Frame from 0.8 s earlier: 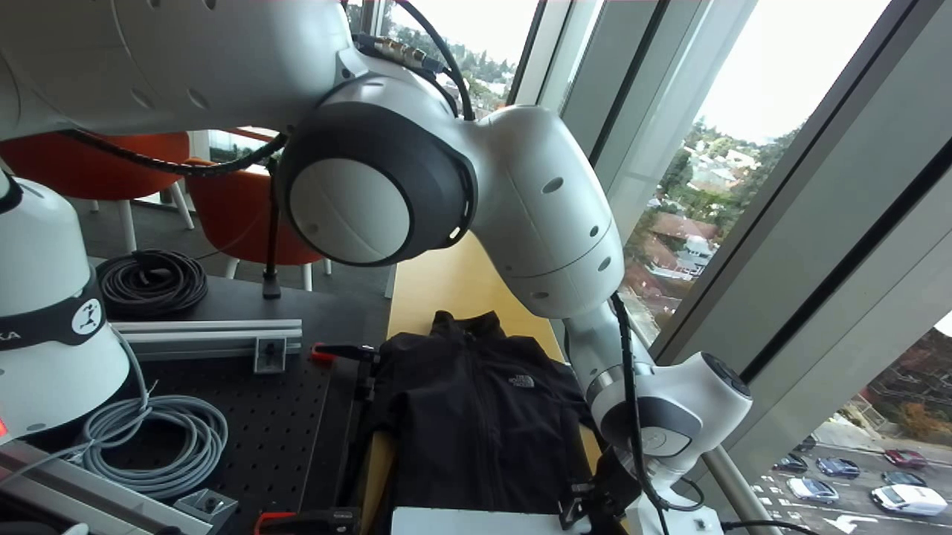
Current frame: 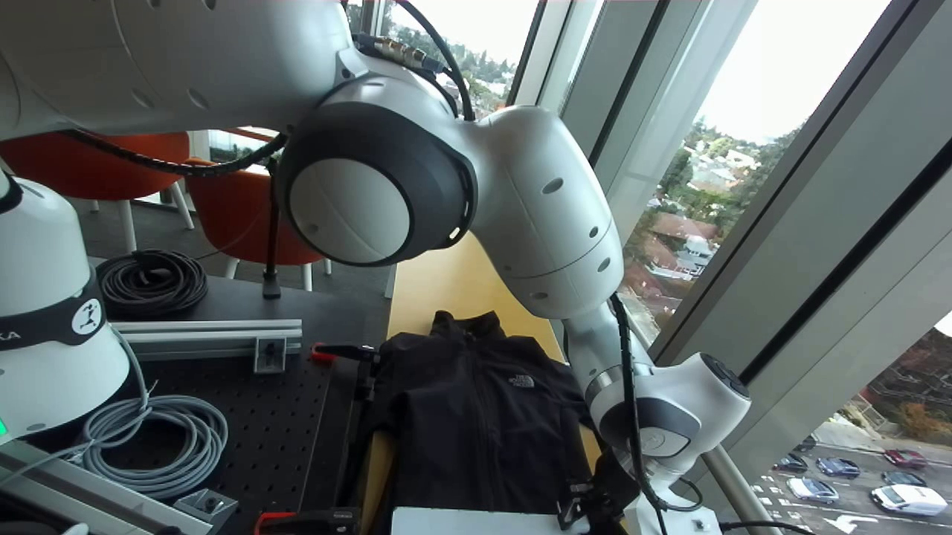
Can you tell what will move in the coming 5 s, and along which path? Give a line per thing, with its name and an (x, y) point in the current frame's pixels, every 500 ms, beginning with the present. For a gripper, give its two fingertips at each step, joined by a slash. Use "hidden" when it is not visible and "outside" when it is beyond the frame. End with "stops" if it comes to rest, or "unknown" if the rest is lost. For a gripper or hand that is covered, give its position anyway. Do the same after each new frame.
small white earbuds case: (577, 522) (549, 466) (528, 412) (517, 384) (523, 405) (520, 412) stops
gripper: (584, 524)/(561, 524) (553, 470)/(531, 464) (510, 395)/(490, 387) (525, 393)/(503, 385) (529, 414)/(507, 408) (540, 415)/(510, 409) (543, 413)/(502, 402) (539, 409)/(496, 391) (551, 412)/(504, 383) (558, 403)/(509, 368) (539, 380)/(497, 341)

